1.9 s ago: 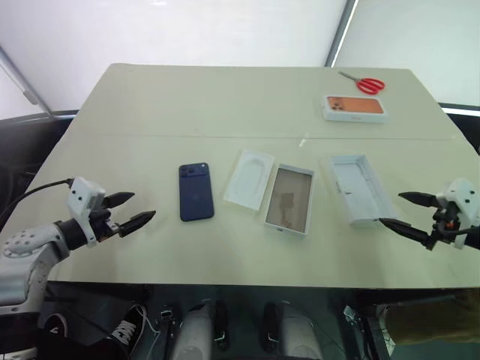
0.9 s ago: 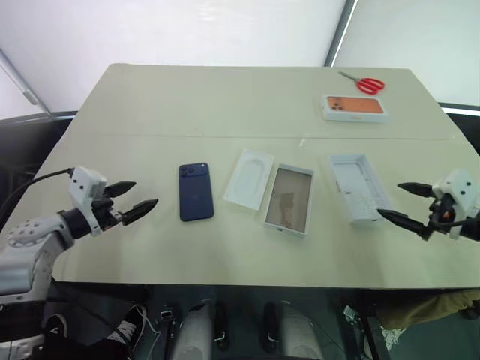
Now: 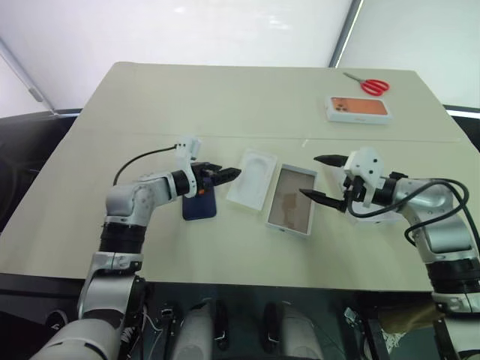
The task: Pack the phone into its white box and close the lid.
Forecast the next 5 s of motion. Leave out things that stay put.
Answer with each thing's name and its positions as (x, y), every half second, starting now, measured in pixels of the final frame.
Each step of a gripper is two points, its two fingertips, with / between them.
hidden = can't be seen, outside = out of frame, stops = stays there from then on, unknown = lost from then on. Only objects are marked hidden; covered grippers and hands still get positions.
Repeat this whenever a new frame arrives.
white insert tray: (250, 179) (250, 179) (252, 180) (252, 176) (247, 166) (241, 156) (239, 148) (243, 148) (251, 155) (259, 165) (262, 173)
white box base: (290, 200) (290, 200) (290, 200) (291, 200) (292, 200) (293, 200) (283, 191) (268, 181) (263, 177) stops
left gripper: (223, 166)/(241, 171) (239, 175)/(250, 174) (244, 181)/(250, 179) (241, 181)/(245, 179) (234, 172)/(237, 171) (227, 164)/(230, 163) (224, 158)/(227, 156) (228, 159)/(230, 158) (236, 165)/(238, 163) (243, 174)/(246, 172) (245, 178)/(257, 170)
right gripper: (313, 158)/(299, 190) (311, 158)/(296, 189) (311, 158)/(295, 189) (307, 167)/(293, 196) (297, 189)/(288, 213) (288, 210)/(283, 229) (277, 216)/(274, 224) (265, 196)/(263, 214) (274, 173)/(268, 197) (299, 167)/(291, 190) (303, 165)/(294, 187)

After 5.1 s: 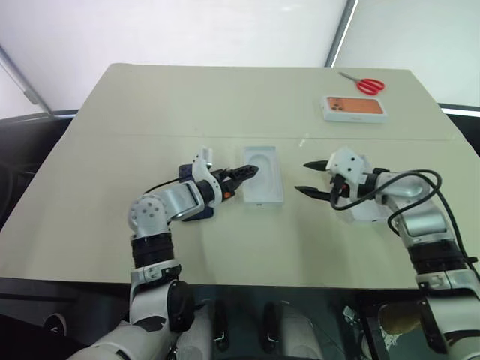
dark blue phone: (196, 192) (196, 192) (196, 192) (195, 192) (195, 192) (194, 192) (194, 188) (193, 189) (194, 187) (190, 184) (194, 182)
left gripper: (245, 178)/(259, 169) (225, 160)/(235, 151) (191, 174)/(201, 165) (180, 178)/(189, 170) (180, 186)/(189, 177) (179, 193)/(188, 184) (188, 191)/(203, 182) (191, 195)/(197, 191) (193, 197)/(198, 194) (192, 193)/(196, 191) (197, 191)/(201, 188)
right gripper: (303, 165)/(294, 187) (272, 164)/(271, 166) (257, 177)/(256, 180) (244, 182)/(243, 185) (227, 186)/(226, 189) (210, 191)/(209, 193) (210, 191)/(209, 193) (209, 191)/(209, 193) (209, 191)/(209, 193) (213, 167)/(209, 177) (249, 185)/(249, 206)

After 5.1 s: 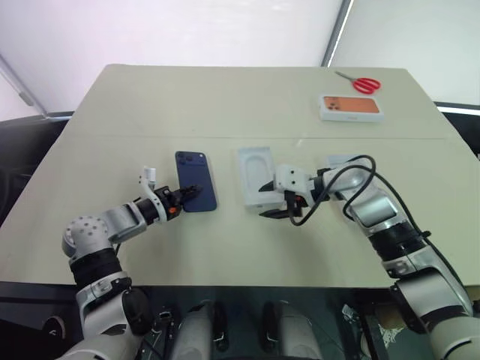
dark blue phone: (196, 182) (199, 179) (200, 176) (201, 169) (218, 170) (233, 172) (242, 176) (247, 177) stops
white insert tray: (259, 175) (259, 175) (256, 176) (245, 178) (246, 179) (247, 179) (247, 179) (247, 179) hidden hidden hidden
white box base: (259, 178) (259, 178) (256, 178) (245, 180) (246, 181) stops
left gripper: (198, 191)/(203, 187) (201, 188)/(206, 185) (203, 185)/(207, 182) (204, 179)/(208, 176) (219, 180)/(224, 177) (235, 180)/(239, 177) (245, 179)/(251, 175) (244, 180)/(254, 174) (232, 179)/(244, 170) (224, 180)/(232, 173) (225, 183)/(227, 181)
right gripper: (258, 191)/(259, 214) (258, 195)/(258, 212) (254, 197)/(253, 206) (241, 197)/(239, 211) (263, 174)/(256, 198) (280, 162)/(270, 187) (285, 163)/(274, 189) (285, 163)/(274, 189) (279, 160)/(269, 186) (275, 167)/(269, 183) (274, 179)/(273, 181)

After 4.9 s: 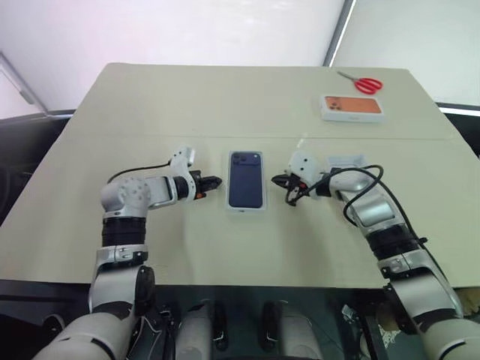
dark blue phone: (245, 180) (262, 180) (291, 185) (294, 184) stops
white box base: (246, 182) (262, 182) (292, 187) (295, 186) stops
left gripper: (221, 183)/(223, 181) (241, 184)/(243, 182) (270, 188)/(271, 186) (272, 188)/(274, 186) (265, 178)/(267, 177) (256, 166)/(258, 166) (227, 155)/(229, 156) (222, 165)/(230, 179) (220, 164)/(228, 194) (222, 162)/(232, 193) (223, 160)/(234, 191)
right gripper: (271, 178)/(271, 180) (282, 182)/(281, 184) (311, 184)/(311, 187) (313, 184)/(312, 186) (315, 180)/(314, 182) (318, 176)/(317, 178) (324, 171)/(323, 173) (332, 171)/(323, 181) (343, 192)/(332, 199) (341, 195)/(326, 197) (341, 188)/(337, 187)

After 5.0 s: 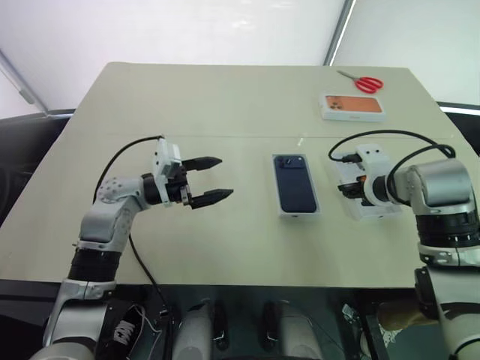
white box lid with blue phone picture: (367, 185) (333, 156) (270, 146) (259, 163) (270, 170) (281, 176) (289, 182) (293, 181) (296, 180) stops
left gripper: (223, 160)/(234, 191) (220, 158)/(233, 185) (220, 157)/(232, 175) (233, 166)/(235, 168) (252, 167)/(255, 169) (272, 169)/(274, 170) (282, 172)/(284, 173) (277, 173)/(279, 175) (272, 175)/(274, 176) (272, 168)/(274, 170) (273, 158)/(275, 160)
right gripper: (341, 188)/(337, 187) (318, 164)/(314, 163) (267, 153)/(264, 151) (261, 168)/(258, 166) (289, 165)/(287, 164) (317, 161)/(315, 163) (322, 165)/(321, 168) (319, 166)/(319, 168) (317, 167)/(316, 169) (318, 162)/(317, 164) (318, 154)/(317, 156)

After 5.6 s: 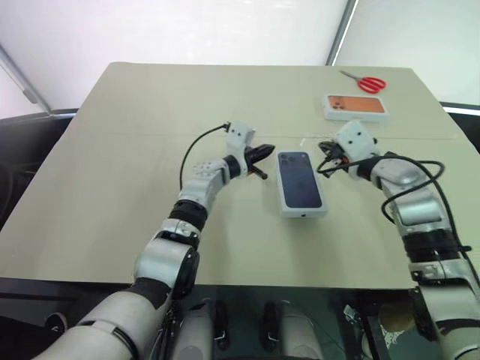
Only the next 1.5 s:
left gripper: (273, 146)/(275, 147) (257, 151)/(264, 158) (225, 156)/(237, 170) (191, 160)/(207, 179)
right gripper: (319, 143)/(318, 146) (317, 150)/(309, 160) (326, 158)/(312, 177) (333, 160)/(314, 187)

